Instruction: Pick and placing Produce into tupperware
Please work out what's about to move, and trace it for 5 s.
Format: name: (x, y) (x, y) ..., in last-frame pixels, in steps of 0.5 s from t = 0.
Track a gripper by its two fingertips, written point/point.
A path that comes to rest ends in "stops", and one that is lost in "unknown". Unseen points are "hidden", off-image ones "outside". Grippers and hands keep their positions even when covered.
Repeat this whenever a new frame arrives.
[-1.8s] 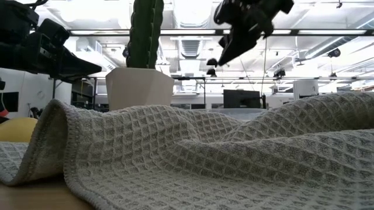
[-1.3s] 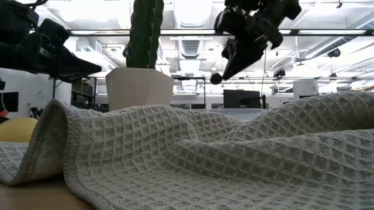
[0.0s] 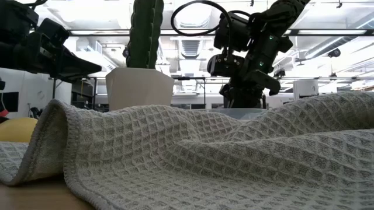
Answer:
robot's right gripper: (227, 124)/(226, 124) (227, 123)/(225, 123) (225, 96)/(222, 96) (258, 93)/(256, 93) (277, 112)/(276, 111) (276, 121)/(276, 120) (276, 125)/(277, 125) (277, 129)/(278, 128) (277, 132)/(278, 132) stops

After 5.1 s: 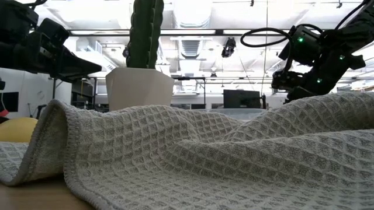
robot's right gripper: (276, 133)/(277, 133) (274, 142)/(275, 141) (276, 142)/(276, 140) (278, 143)/(278, 142) (278, 143)/(278, 142) (277, 141)/(277, 141) (272, 135)/(272, 134) (259, 120)/(258, 119) (237, 90)/(236, 91) (228, 103)/(227, 104) (215, 112)/(213, 113)

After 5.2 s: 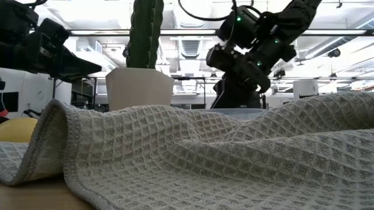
robot's right gripper: (210, 116)/(208, 117) (212, 122)/(211, 122) (211, 120)/(208, 119) (241, 87)/(237, 90) (295, 92)/(288, 96) (308, 116)/(298, 117) (309, 135)/(300, 135) (311, 143)/(302, 141) (307, 143)/(297, 141) (306, 144)/(298, 142) (306, 144)/(301, 143)

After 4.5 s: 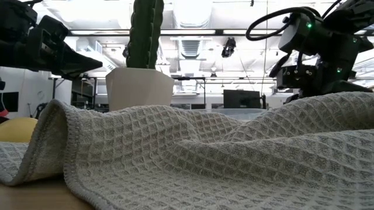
robot's right gripper: (306, 144)/(298, 142) (306, 144)/(301, 143) (305, 144)/(303, 143) (305, 140)/(303, 140) (288, 124)/(286, 124) (260, 94)/(259, 94) (232, 106)/(231, 106) (218, 121)/(217, 120) (221, 122)/(219, 121) (223, 114)/(220, 113) (289, 55)/(282, 59)

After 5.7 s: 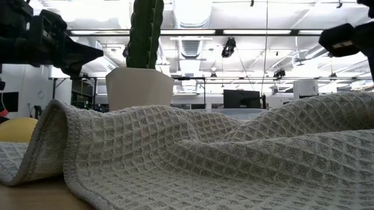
red strawberry: hidden hidden hidden hidden hidden hidden hidden (291, 88) (236, 89) (237, 104) hidden
robot's right gripper: outside outside outside/(372, 129) outside outside outside (359, 119)/(359, 119) (285, 75)/(285, 75) (230, 74)/(230, 74) (227, 95)/(227, 95) (229, 102)/(229, 102)

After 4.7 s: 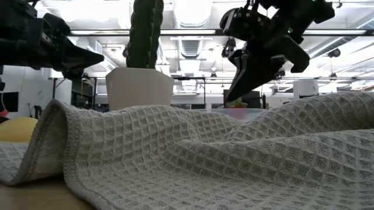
robot's left gripper: (103, 63)/(103, 63) (102, 63)/(102, 63) (102, 62)/(102, 62) (102, 55)/(102, 55) (97, 36)/(97, 36) (93, 14)/(93, 14) (65, 71)/(65, 71) (62, 105)/(50, 103) (72, 129)/(54, 131) (70, 125)/(51, 126) (71, 122)/(50, 126)
robot's right gripper: (229, 97)/(229, 97) (226, 98)/(225, 97) (219, 54)/(216, 56) outside (288, 28)/(283, 32) (286, 19)/(281, 24) (286, 18)/(281, 23) (284, 21)/(279, 25) stops

